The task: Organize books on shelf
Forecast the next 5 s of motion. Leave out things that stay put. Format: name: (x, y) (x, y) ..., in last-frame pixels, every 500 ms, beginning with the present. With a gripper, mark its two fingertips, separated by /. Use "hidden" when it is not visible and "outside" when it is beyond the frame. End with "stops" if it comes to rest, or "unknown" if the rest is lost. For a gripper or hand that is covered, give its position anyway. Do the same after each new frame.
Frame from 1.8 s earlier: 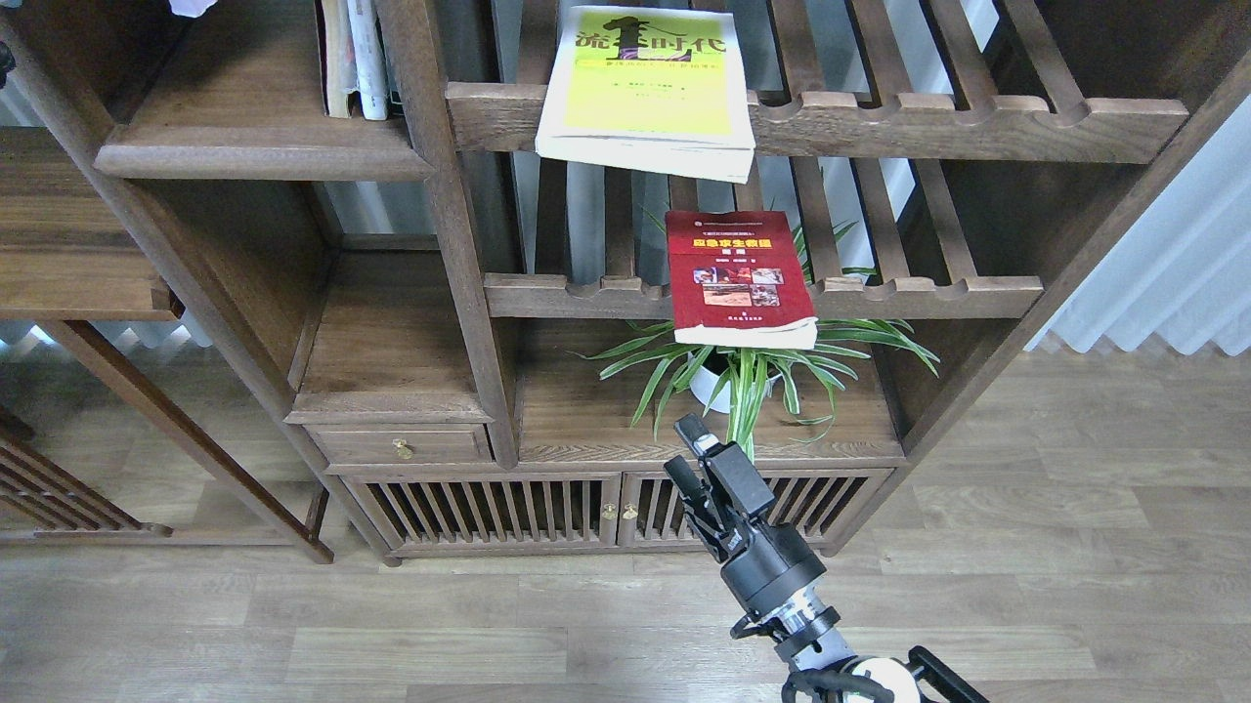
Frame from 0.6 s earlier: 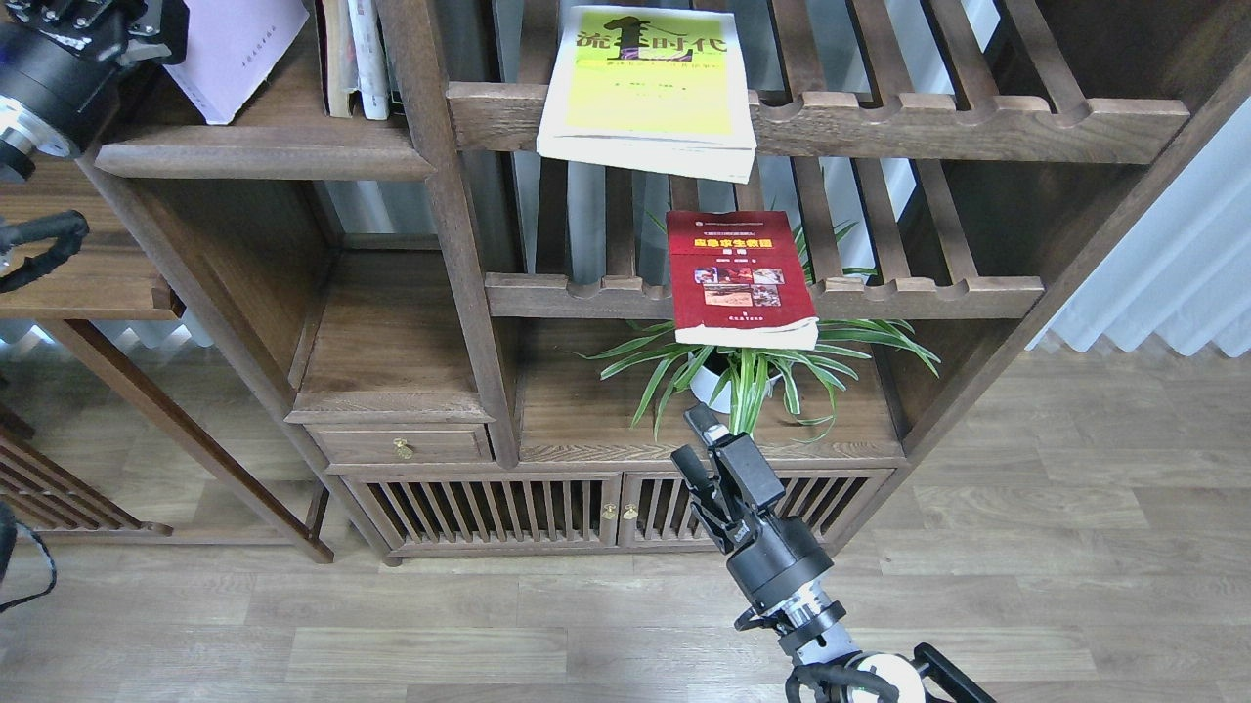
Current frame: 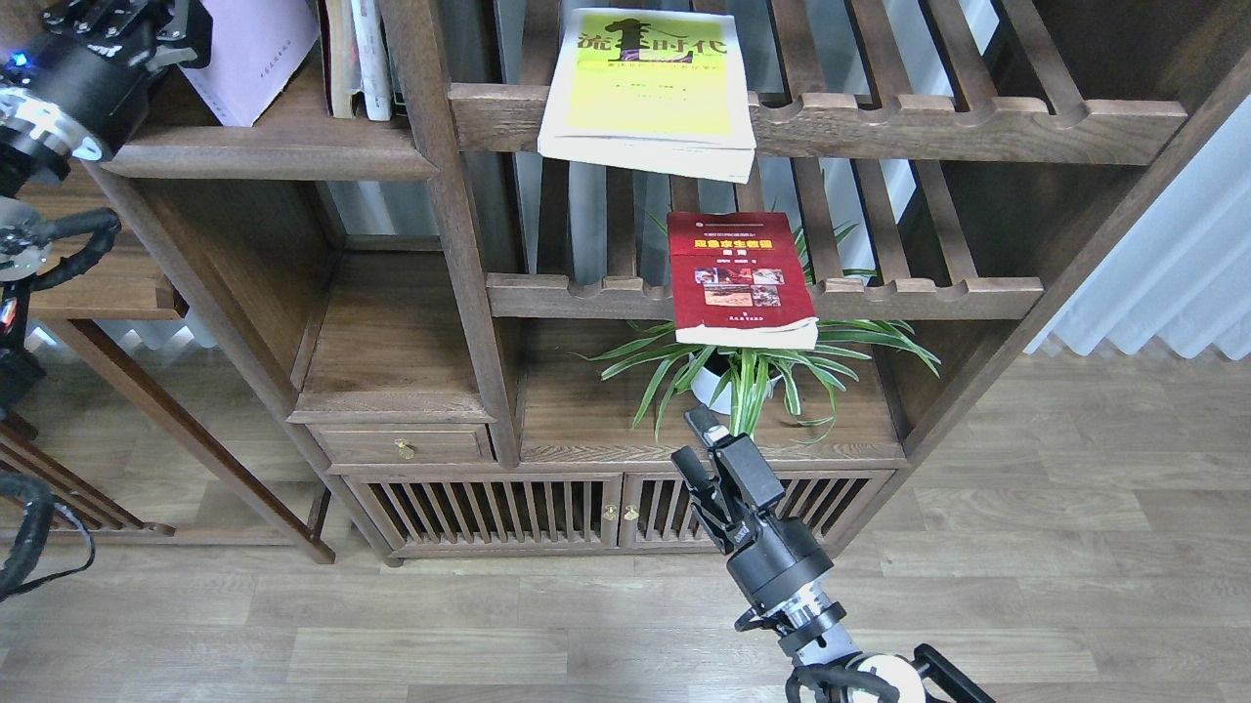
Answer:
pale lavender book: (250, 35) (277, 39) stops
robot's left gripper: outside outside outside outside outside outside outside outside outside outside/(234, 33) (256, 136)/(326, 187)

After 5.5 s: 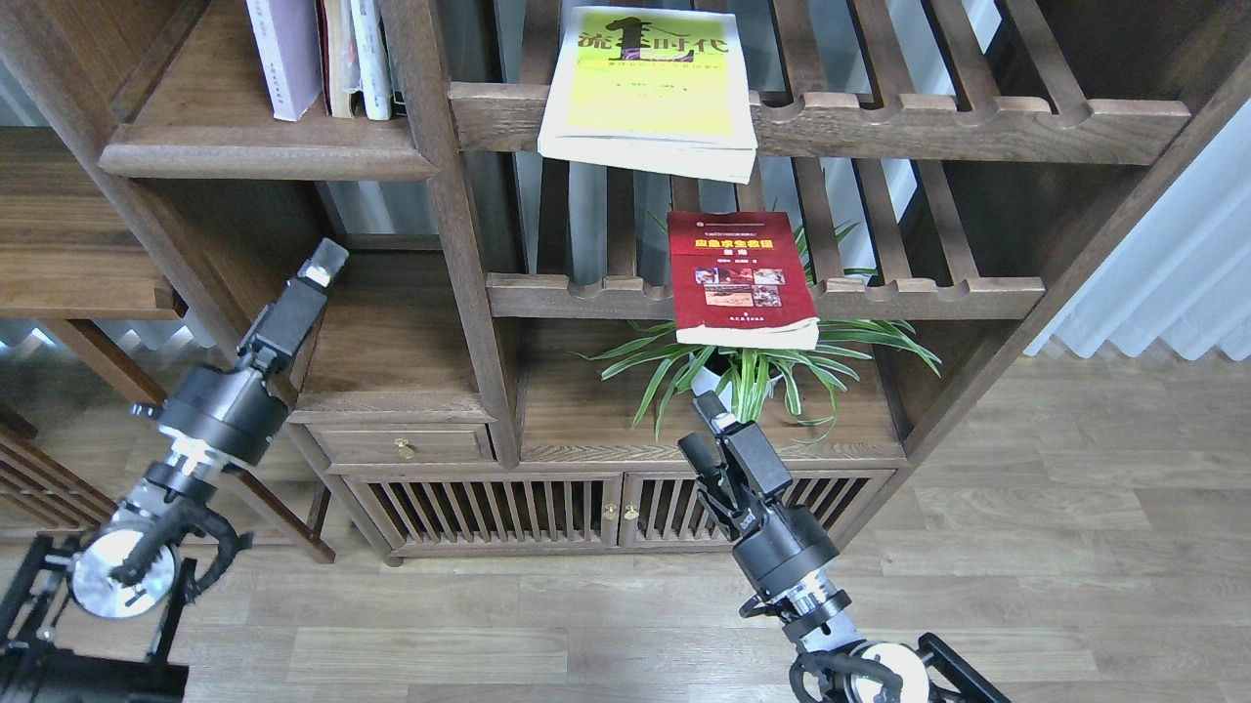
robot's left gripper: (308, 259)/(381, 307) (334, 326)/(417, 375) (343, 352)/(426, 391) (383, 471)/(460, 499) (372, 467)/(451, 494) (342, 453)/(424, 476) (340, 443)/(422, 467) (339, 441)/(421, 465) (336, 441)/(418, 464) (322, 440)/(406, 464) (306, 440)/(391, 462)
robot's right gripper: (730, 397)/(655, 435) (724, 402)/(649, 441) (724, 403)/(649, 442) (727, 397)/(652, 436) (743, 368)/(672, 403) (750, 307)/(675, 340) (746, 307)/(673, 342) (755, 309)/(684, 342) (759, 300)/(699, 326) (746, 303)/(716, 316) (733, 303)/(726, 305)

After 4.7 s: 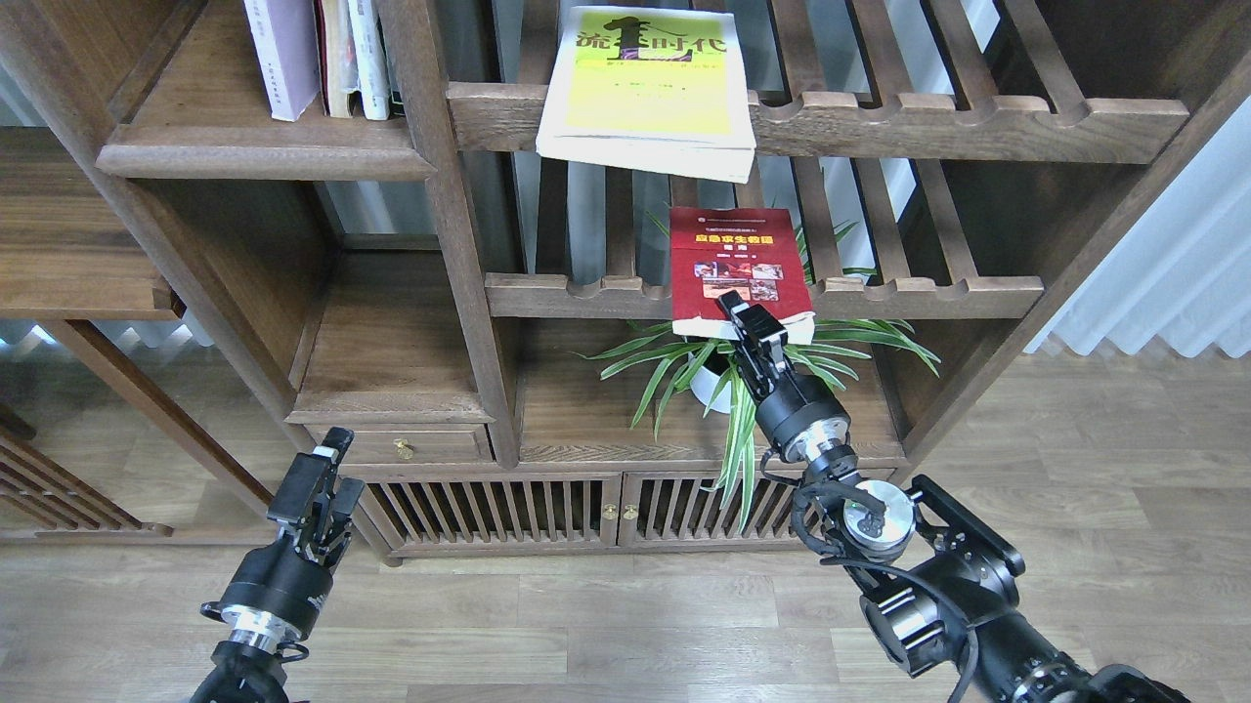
red book: (739, 273) (722, 271) (663, 348) (587, 458) (556, 505) (547, 517) (547, 512) (548, 511) (546, 514) (538, 515) (522, 510)
robot's left gripper: (317, 439)/(401, 462) (304, 451)/(389, 473) (284, 459)/(370, 482) (225, 482)/(307, 518) (312, 449)/(385, 495) (385, 438)/(447, 489) (442, 427)/(497, 478) (490, 416)/(530, 460) (519, 457)/(524, 463) (497, 470)/(501, 474) (482, 467)/(485, 470)
robot's right gripper: (740, 305)/(722, 313) (706, 318)/(703, 319) (661, 391)/(657, 393) (595, 507)/(591, 509) (564, 554)/(561, 558) (561, 560)/(558, 563) (559, 552)/(556, 555) (558, 551)/(555, 554) (558, 552)/(555, 555) (569, 530)/(562, 538) (623, 501)/(559, 567)

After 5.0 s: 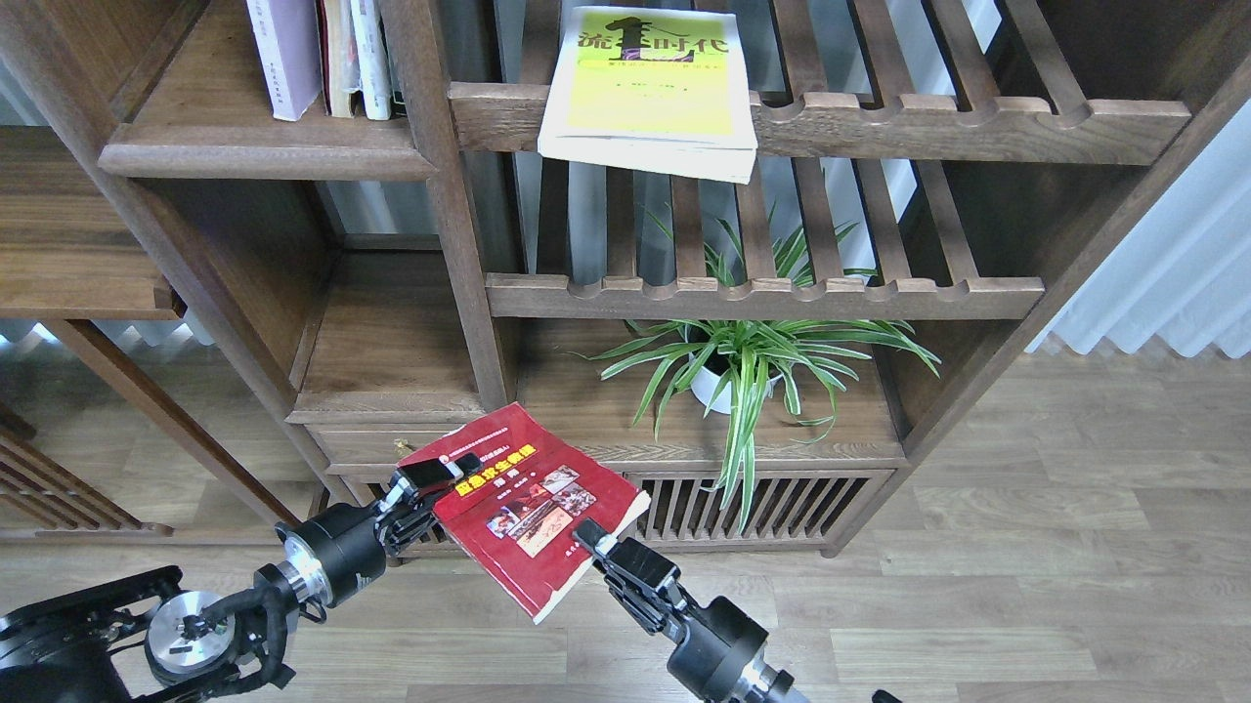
red book: (522, 510) (411, 525) (301, 528) (301, 443) (223, 355) (192, 262) (164, 148) (153, 60) (84, 31) (68, 18) (141, 16)
robot's left gripper: (482, 466)/(485, 469) (363, 470)/(365, 473) (275, 489)/(276, 490) (273, 400)/(274, 402) (184, 319)/(184, 319) (124, 212)/(124, 212) (75, 80)/(75, 80) outside outside outside outside
robot's right gripper: (623, 500)/(560, 566) (702, 478)/(638, 527) (695, 469)/(632, 519) (699, 467)/(636, 517) (699, 465)/(635, 515) (700, 462)/(636, 512) stops

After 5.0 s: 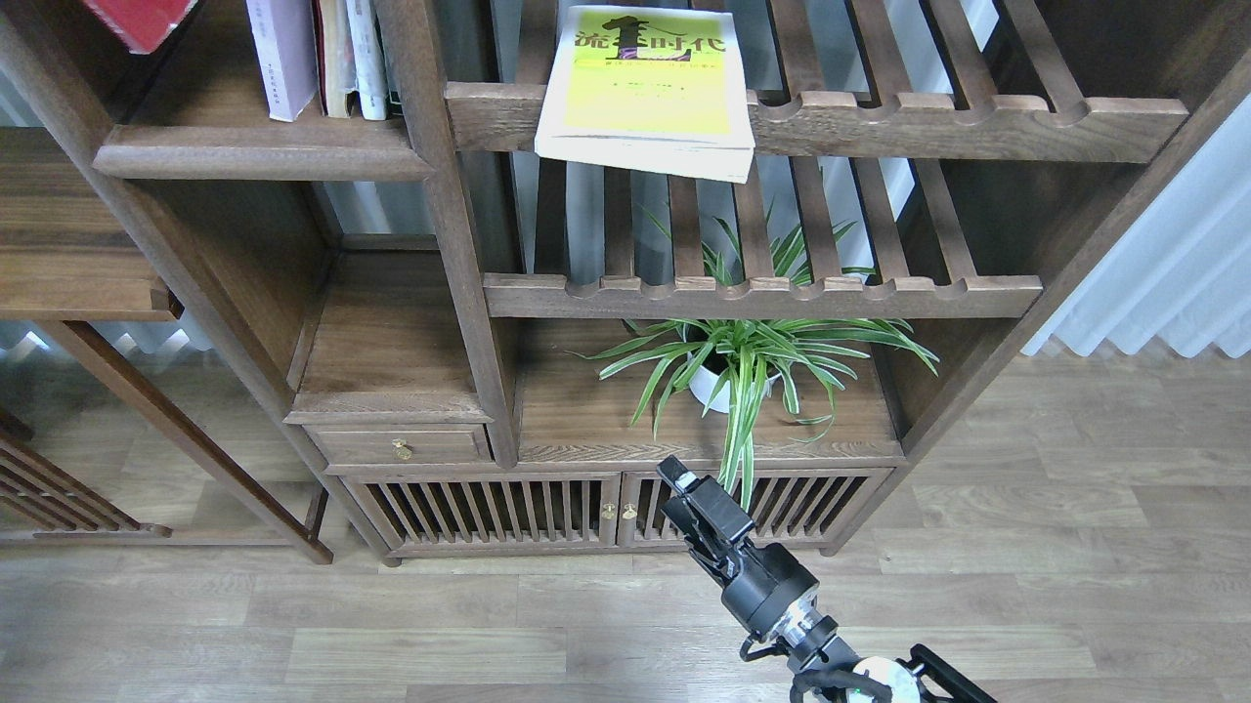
red book: (141, 16) (203, 10) (228, 12) (252, 22) (254, 29) (255, 28) (256, 28) (255, 27) (248, 31) (249, 40) (259, 42)

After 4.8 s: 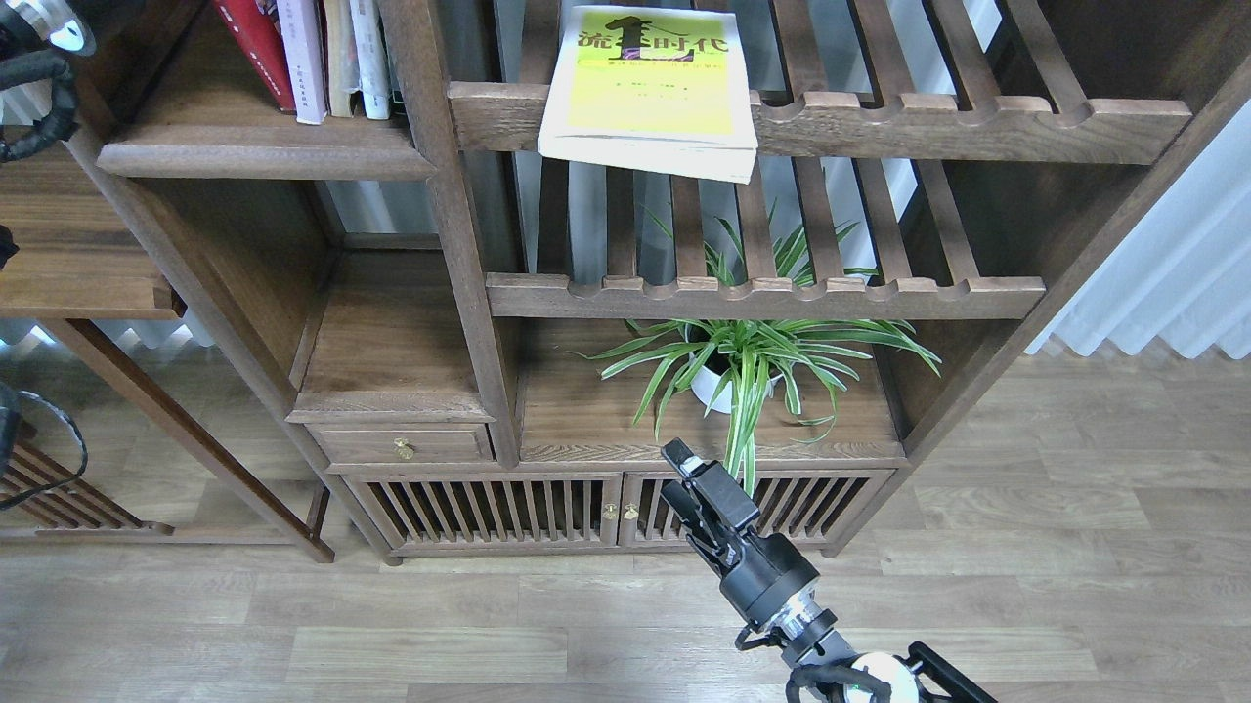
robot's right gripper: (703, 440)/(636, 486) (703, 439)/(636, 485) (702, 437)/(635, 484) (699, 434)/(632, 482) (699, 434)/(632, 481) (699, 434)/(632, 481) (700, 433)/(633, 480) (702, 432)/(635, 479) (703, 421)/(636, 466) (718, 412)/(648, 452) (715, 407)/(645, 448)

